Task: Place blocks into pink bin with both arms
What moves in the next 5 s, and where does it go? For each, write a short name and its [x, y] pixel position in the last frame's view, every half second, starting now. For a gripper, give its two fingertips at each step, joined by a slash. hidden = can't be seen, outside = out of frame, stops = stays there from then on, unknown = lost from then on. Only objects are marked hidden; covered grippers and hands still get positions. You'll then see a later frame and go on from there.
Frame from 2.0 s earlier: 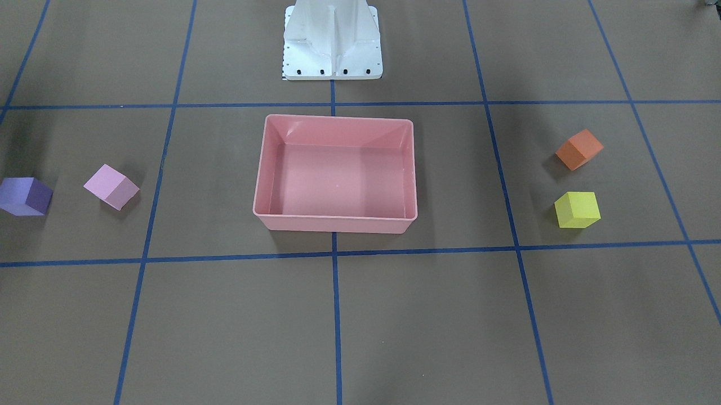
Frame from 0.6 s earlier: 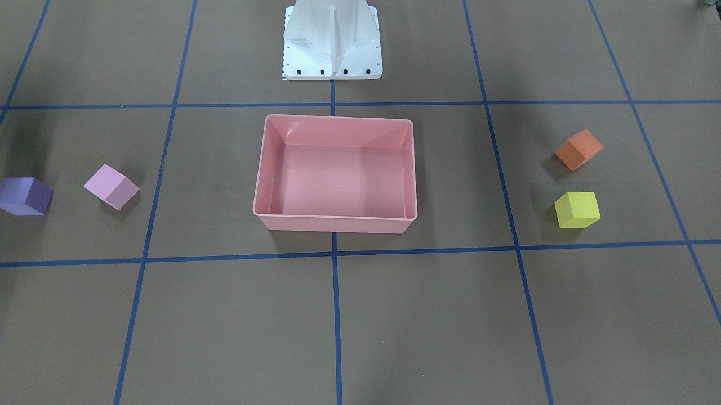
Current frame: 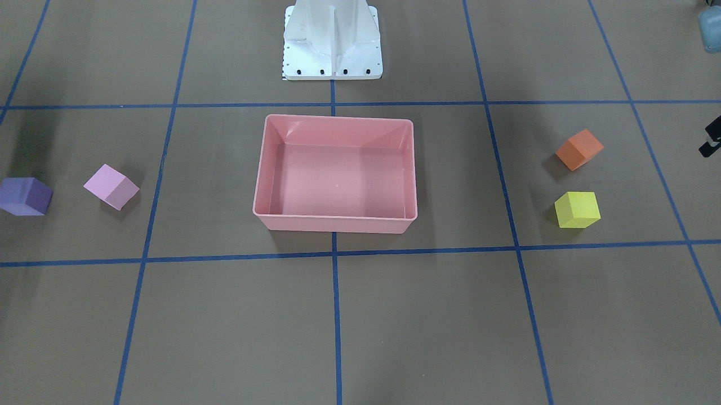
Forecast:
purple block: [25, 196] [25, 196] [25, 196] [30, 197] [55, 205] [96, 205] [189, 182] [264, 158] [280, 155] [295, 153] [303, 152]
orange block: [579, 150] [579, 150] [579, 150] [579, 150] [579, 150] [579, 150] [579, 150] [579, 150] [578, 150] [576, 151] [548, 147]
robot's left gripper: outside/[703, 154] outside/[683, 157] outside/[682, 156] [720, 157]/[681, 157] [690, 156]/[653, 159] [643, 145]/[609, 152] [619, 135]/[587, 143] [604, 133]/[572, 142] [597, 137]/[565, 146] [593, 143]/[563, 150] [577, 143]/[555, 148]
robot's right gripper: outside [12, 204]/outside [34, 194]/outside [40, 193]/outside [46, 197]/[20, 199] [104, 211]/[80, 210] [199, 182]/[175, 180] [275, 157]/[251, 154] [301, 143]/[278, 141] [309, 141]/[279, 139] [300, 133]/[262, 129]

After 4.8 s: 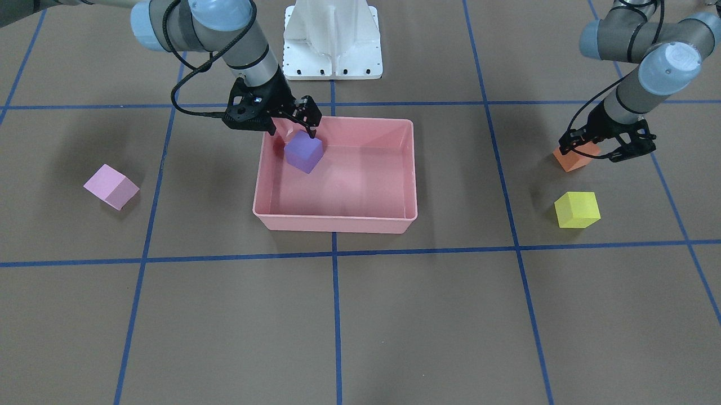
light pink block: [112, 187] [112, 187] [112, 187] [112, 187] [112, 187] [111, 187] [110, 187] [114, 186] [122, 186] [174, 175] [234, 163]
orange block: [576, 152] [515, 141] [454, 131] [399, 144] [360, 154] [354, 161] [355, 165] [356, 164] [359, 158] stops
robot's left gripper: [585, 146]/[563, 151] [553, 136]/[528, 141] [463, 122]/[435, 128] [389, 132]/[361, 137] [369, 149]/[342, 155] [365, 152]/[339, 158] [364, 152]/[337, 158] [368, 150]/[333, 158] [395, 145]/[351, 151] [512, 150]/[466, 150] [616, 177]/[569, 173]
robot's right gripper: [312, 136]/[275, 134] [270, 141]/[230, 136] [194, 165]/[151, 162] [134, 172]/[89, 166] [116, 175]/[75, 162] [121, 190]/[87, 175] [126, 186]/[92, 171] [124, 184]/[92, 169] [135, 183]/[113, 174] [191, 183]/[166, 173] [253, 160]/[229, 151]

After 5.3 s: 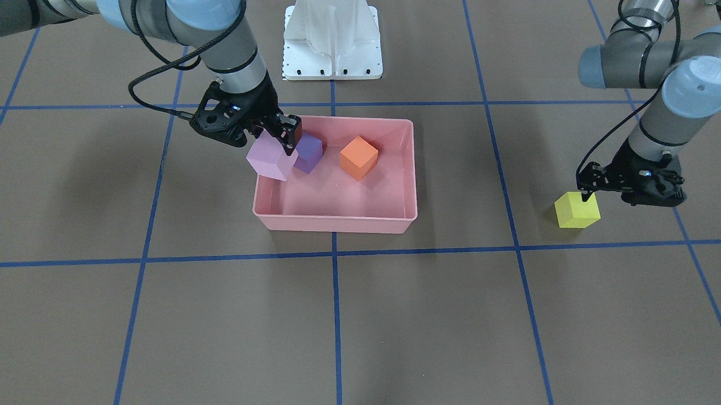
light pink block: [273, 155] [293, 156] [302, 155] [303, 154] [312, 158] [328, 168] stops
yellow block: [577, 209] [577, 209] [576, 209] [576, 209] [574, 208] [557, 203] [504, 189] [455, 189] [408, 193] [361, 196] [350, 200]
robot's left gripper: [629, 202]/[584, 198] [623, 217]/[579, 216] [613, 217]/[572, 218] [605, 218]/[565, 219] [589, 218]/[562, 218] [574, 213]/[550, 212] [524, 203]/[499, 204] [417, 161]/[391, 165] [367, 179]/[343, 183] [364, 196]/[340, 200] [375, 193]/[334, 199]
robot's right gripper: [288, 152]/[264, 144] [313, 154]/[289, 146] [319, 151]/[296, 143] [319, 147]/[297, 140] [321, 147]/[284, 136] [264, 155]/[225, 140] [176, 171]/[134, 159] [144, 175]/[100, 164] [134, 176]/[89, 166] stops

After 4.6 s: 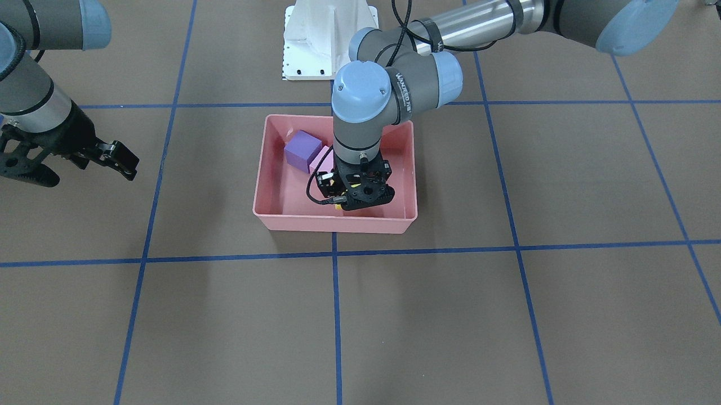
robot's left gripper: [365, 197]/[340, 201] [383, 188]/[342, 194] [484, 151]/[441, 151] [649, 147]/[603, 140] outside outside outside outside outside outside outside
robot's right gripper: [133, 176]/[88, 166] [122, 178]/[77, 168] [56, 181]/[6, 173] outside outside outside outside stops

